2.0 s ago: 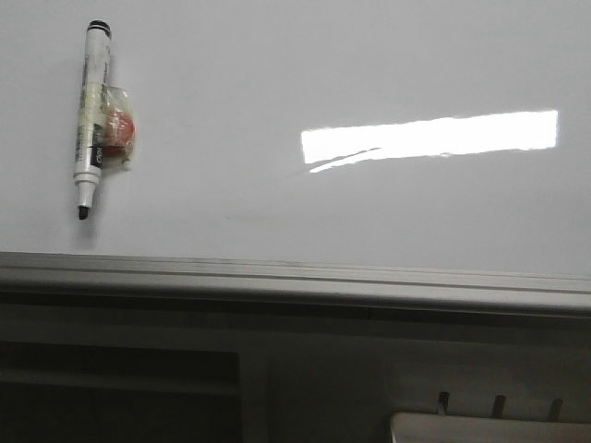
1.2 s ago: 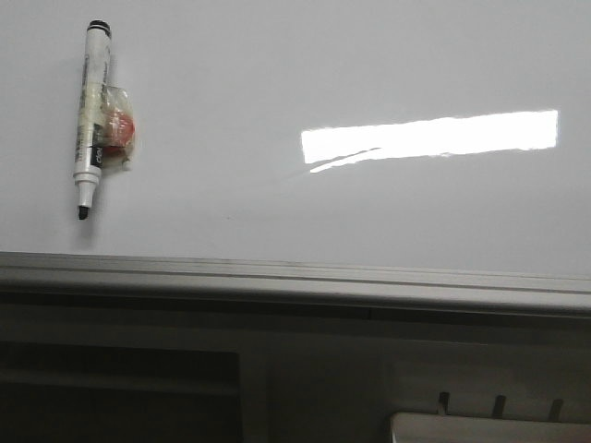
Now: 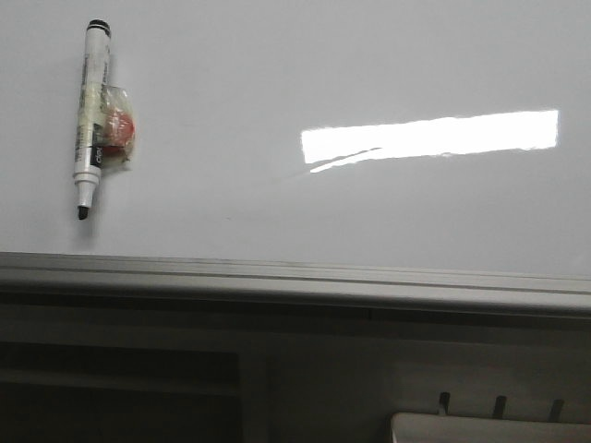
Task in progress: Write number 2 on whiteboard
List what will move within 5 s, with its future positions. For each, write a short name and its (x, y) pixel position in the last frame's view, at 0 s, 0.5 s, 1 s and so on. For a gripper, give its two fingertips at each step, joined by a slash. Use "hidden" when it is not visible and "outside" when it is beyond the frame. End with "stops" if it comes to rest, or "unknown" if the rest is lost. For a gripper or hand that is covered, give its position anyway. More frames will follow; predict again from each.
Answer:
white marker with taped red magnet: (92, 119) (92, 119) (92, 119) (92, 119) (92, 119) (93, 118) (117, 120) (198, 155) (249, 205) stops
left gripper: outside outside outside outside (94, 96)/(55, 83) (104, 129)/(74, 104) (132, 163)/(110, 134) (195, 212)/(176, 181) (233, 267)/(218, 210) (236, 264)/(221, 209) (239, 272)/(224, 202)
right gripper: outside outside outside outside outside outside outside outside (319, 162)/(300, 125) (282, 202)/(262, 168) (277, 205)/(258, 172)

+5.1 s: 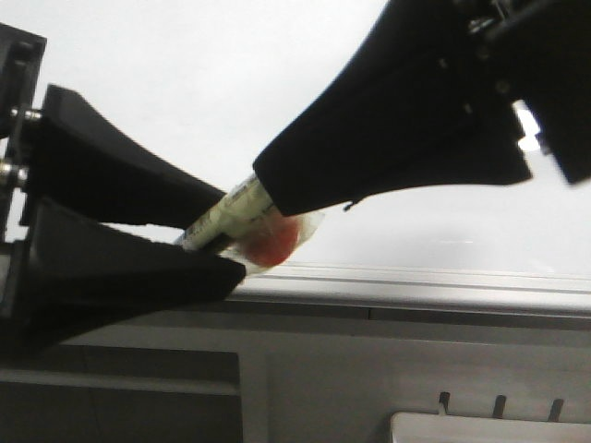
white marker with taped red magnet: (246, 204) (250, 103) (261, 23) (281, 28) (297, 22) (316, 30) (310, 123) (269, 166) (362, 175) (344, 156) (299, 130)
right gripper: (277, 203)/(259, 171) (278, 98)/(263, 76) (283, 16)/(272, 0) (296, 21)/(287, 2) (312, 13)/(302, 2) (333, 21)/(323, 16) (328, 115)/(318, 91) (283, 163)/(271, 140) (385, 170)/(374, 146) (376, 150)/(361, 121) (338, 122)/(318, 88)

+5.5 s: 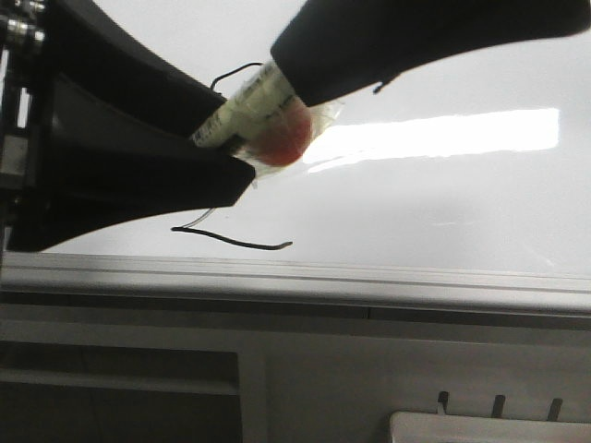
white marker with taped red magnet: (253, 103) (194, 95) (112, 98) (63, 110) (61, 127) stops
left gripper: (248, 179)/(224, 109) (199, 161)/(167, 89) (128, 150)/(95, 59) (87, 154)/(57, 54) (92, 165)/(63, 69) (59, 146)/(43, 48) (0, 129)/(18, 22) outside outside outside outside

